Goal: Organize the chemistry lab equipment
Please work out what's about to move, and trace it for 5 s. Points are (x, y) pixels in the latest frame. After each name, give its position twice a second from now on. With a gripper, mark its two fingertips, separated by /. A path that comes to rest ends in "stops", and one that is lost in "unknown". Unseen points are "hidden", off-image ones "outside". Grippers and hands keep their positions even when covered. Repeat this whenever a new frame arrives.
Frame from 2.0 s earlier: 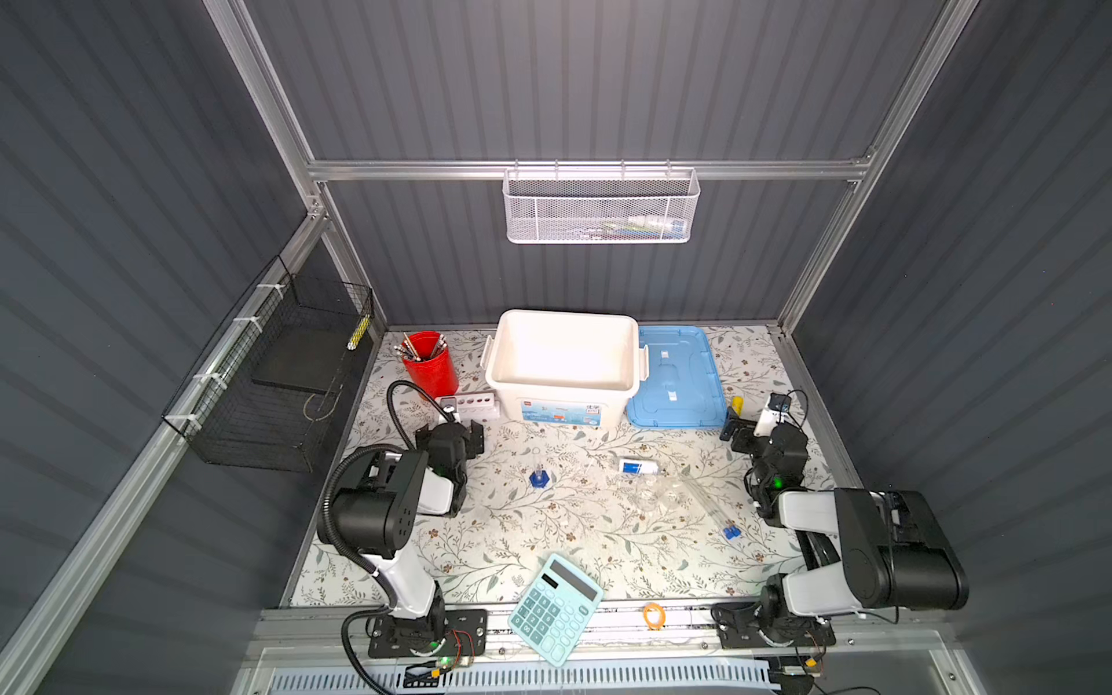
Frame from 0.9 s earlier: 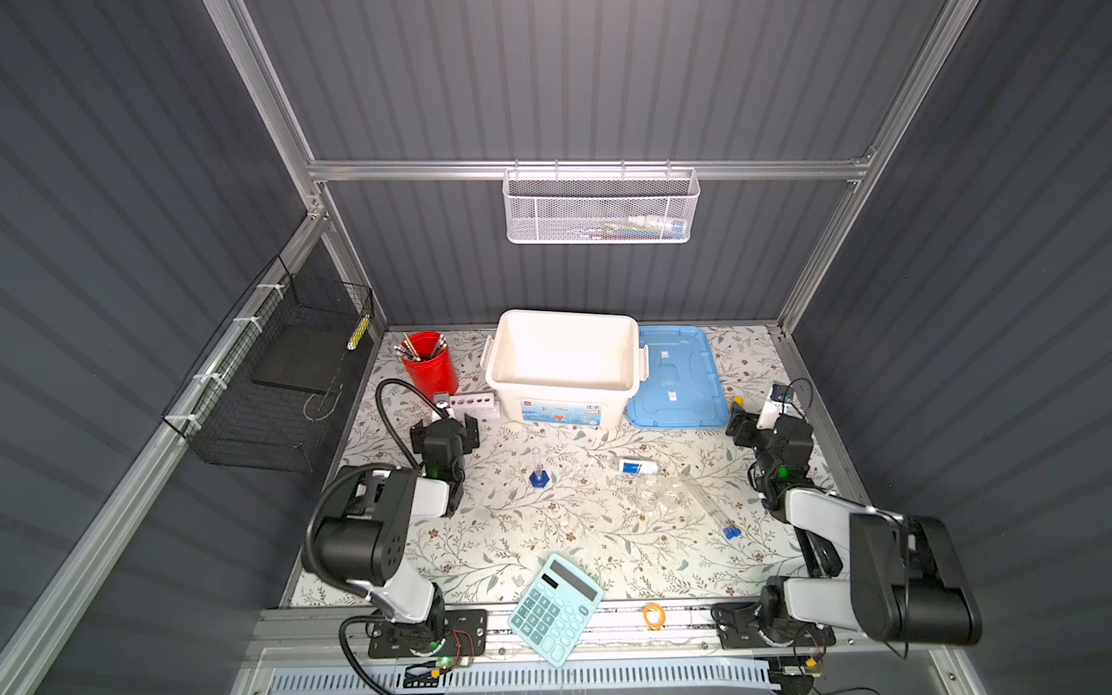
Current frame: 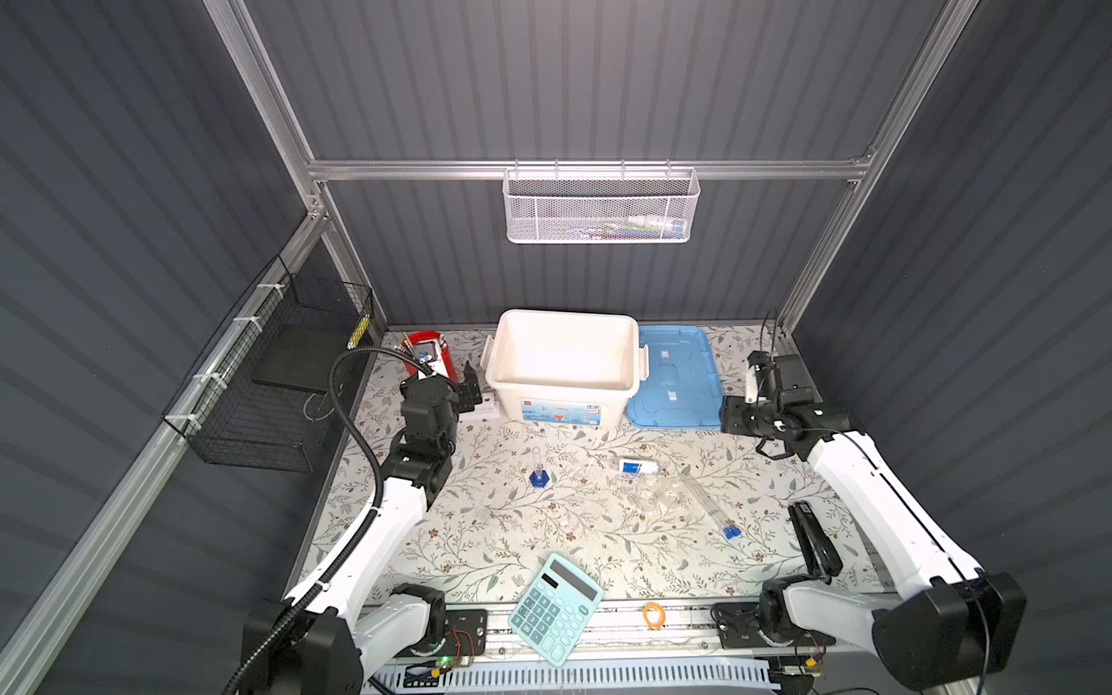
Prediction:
left gripper: (419, 370)/(469, 361) (457, 368)/(504, 361) (466, 370)/(511, 367) stops
right gripper: (725, 398)/(761, 401) (709, 464)/(742, 467) (702, 469)/(733, 473) (697, 470)/(721, 473) (691, 471)/(707, 473) (690, 471)/(703, 473) (693, 470)/(701, 472) (703, 468)/(710, 469) (713, 464)/(724, 467) (724, 433)/(742, 438) (711, 483)/(730, 466)

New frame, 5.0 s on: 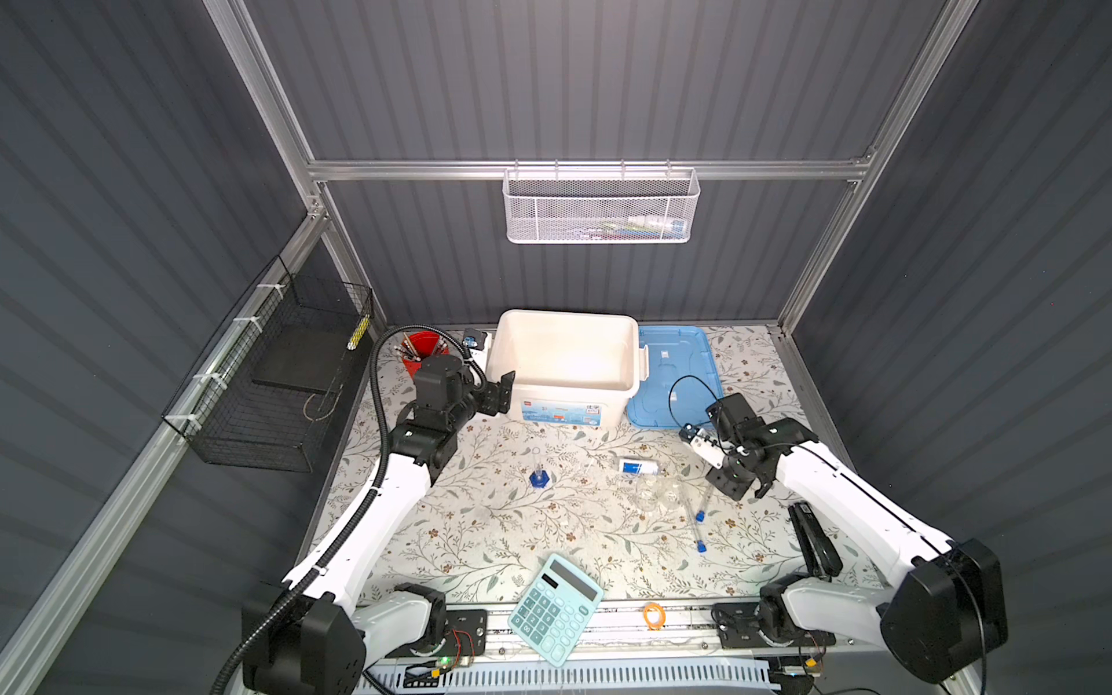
right gripper: (711, 483)/(730, 466) (706, 496)/(723, 481) (701, 503)/(718, 491) (704, 477)/(722, 469) (705, 458)/(726, 459) (702, 468)/(721, 473) (707, 472)/(716, 476) (714, 467)/(722, 472) (721, 462)/(728, 467) (721, 454)/(731, 461) (727, 421)/(742, 429)

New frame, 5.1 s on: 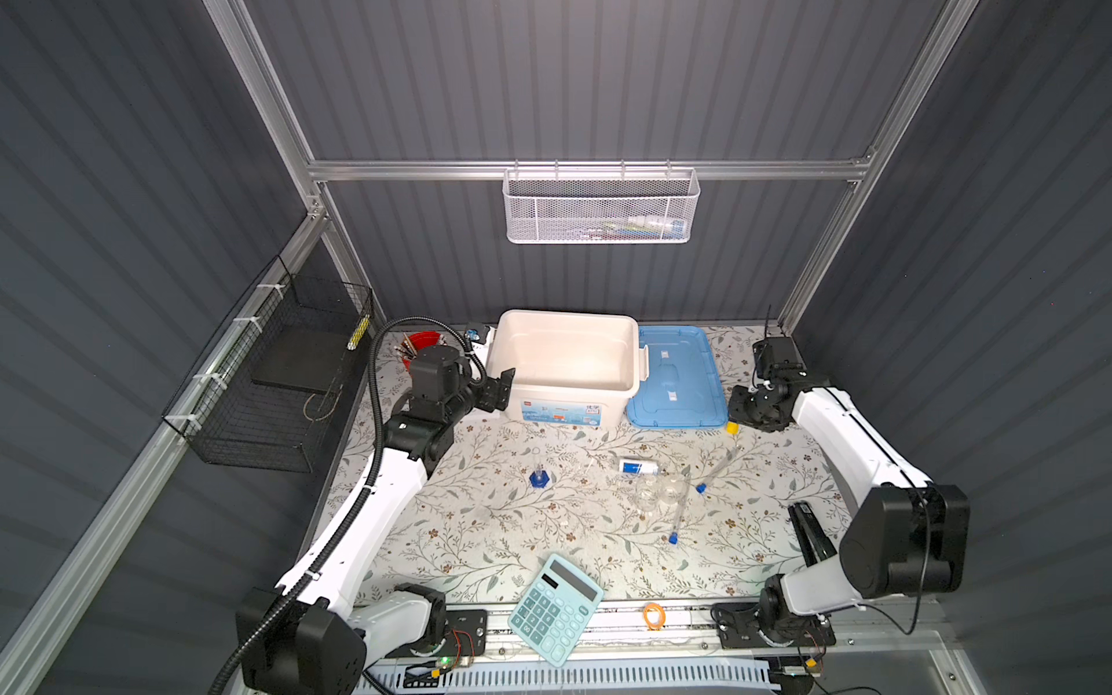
right gripper: (730, 410)/(745, 419) (718, 453)/(732, 446) (714, 476)/(726, 461) (709, 481)/(719, 464) (706, 479)/(715, 464) (703, 473)/(710, 462) stops

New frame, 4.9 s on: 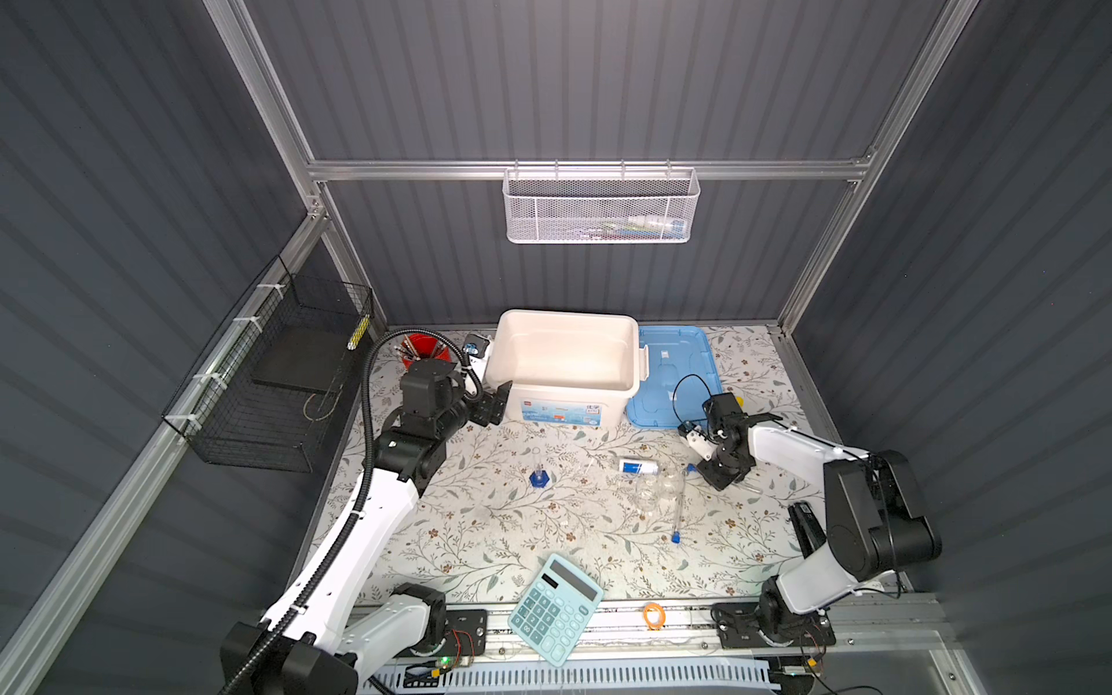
blue-capped test tube: (716, 457) (718, 459) (712, 452) (693, 426) (664, 412) (646, 407) (636, 404) (632, 403) stops
left gripper: (469, 379)/(513, 381) (473, 379)/(516, 382) (490, 375)/(528, 377) (566, 372)/(592, 391) (603, 368)/(622, 386) (615, 368)/(631, 383) (624, 371)/(634, 381) stops
right gripper: (702, 467)/(707, 460) (702, 466)/(707, 459) (705, 453)/(711, 448) (688, 427)/(693, 422) (659, 412)/(664, 407) (641, 408)/(646, 403) (631, 406)/(636, 400) (627, 403)/(632, 398) stops

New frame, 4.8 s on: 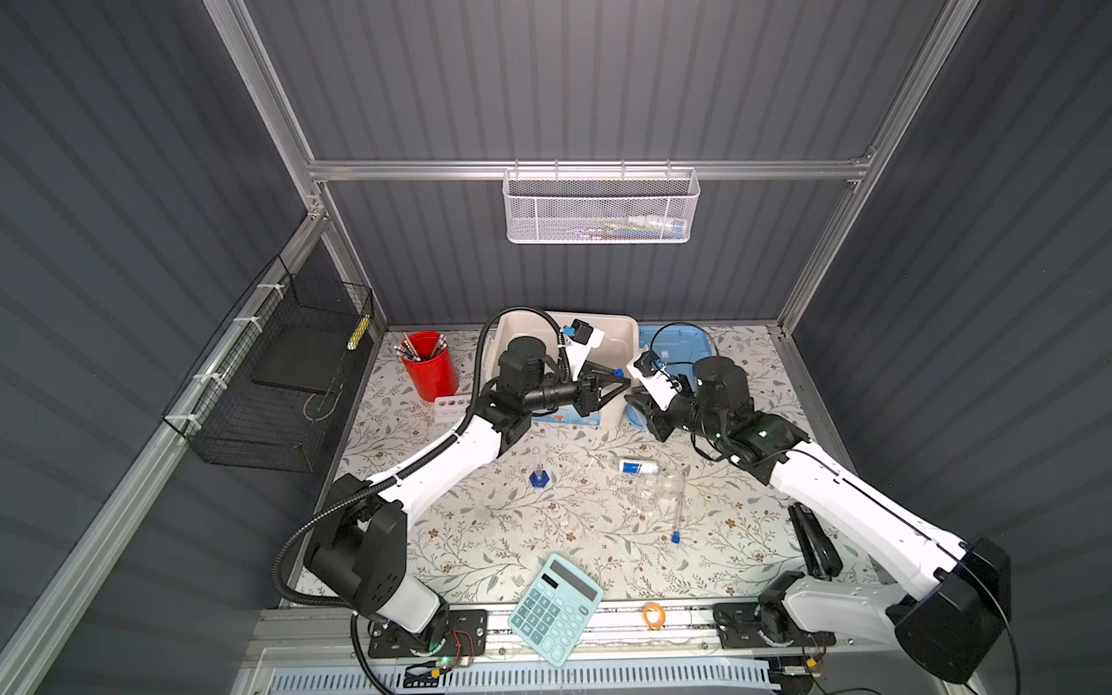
blue-capped test tube: (625, 401) (624, 401) (621, 400) (604, 394) (529, 384) (494, 381) (457, 385) (440, 382) stops
left gripper: (625, 372)/(632, 381) (625, 373)/(630, 378) (623, 372)/(628, 376) (600, 366)/(605, 370) (526, 354)/(533, 356) (488, 352)/(495, 354) (448, 362)/(455, 364) (431, 361)/(438, 362) stops
right gripper: (622, 400)/(627, 394) (622, 400)/(627, 393) (621, 398)/(631, 386) (631, 395)/(649, 381) (658, 383)/(681, 378) (675, 381)/(706, 380) (692, 365)/(725, 367) stops

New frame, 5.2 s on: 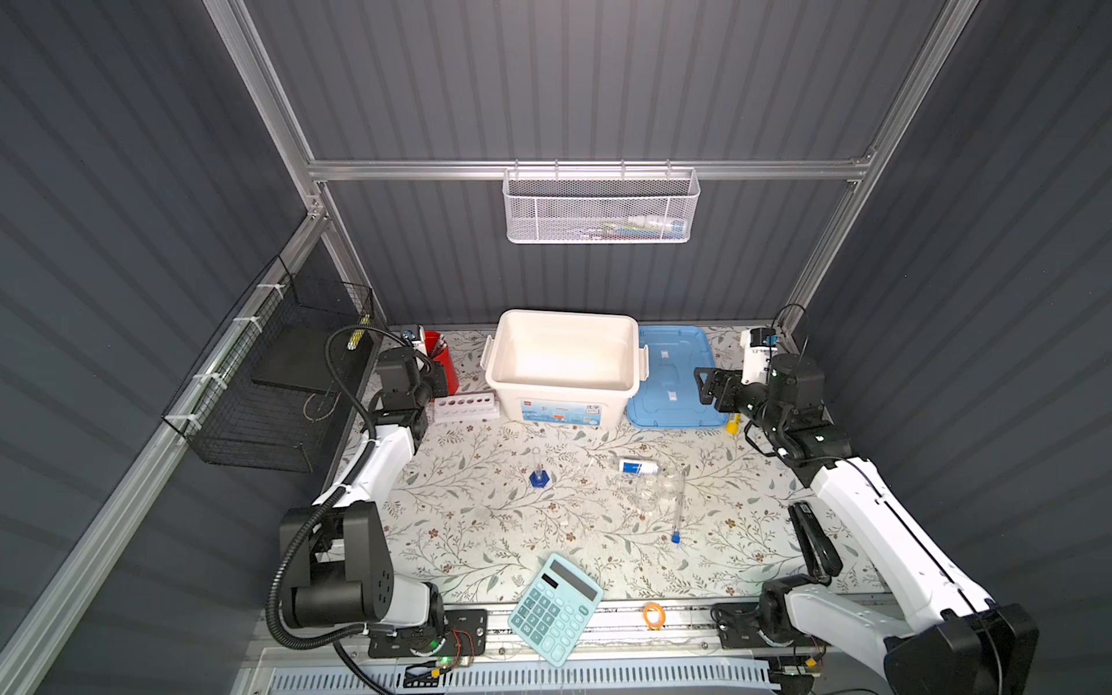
left gripper: (427, 363)/(434, 365) (429, 367)/(436, 368) (431, 370)/(438, 372) (433, 374)/(440, 375) (433, 375)/(441, 377) (431, 374)/(445, 377) (429, 372)/(445, 375) (428, 370)/(445, 374) (426, 369)/(445, 372) (412, 348)/(432, 350) (403, 334)/(426, 334)
right gripper: (693, 370)/(726, 370) (693, 370)/(726, 370) (693, 370)/(726, 370) (695, 370)/(726, 370) (695, 370)/(726, 370) (693, 370)/(726, 370) (693, 370)/(726, 370) (693, 370)/(726, 370) (695, 371)/(728, 371) (699, 376)/(732, 376) (705, 398)/(737, 398)

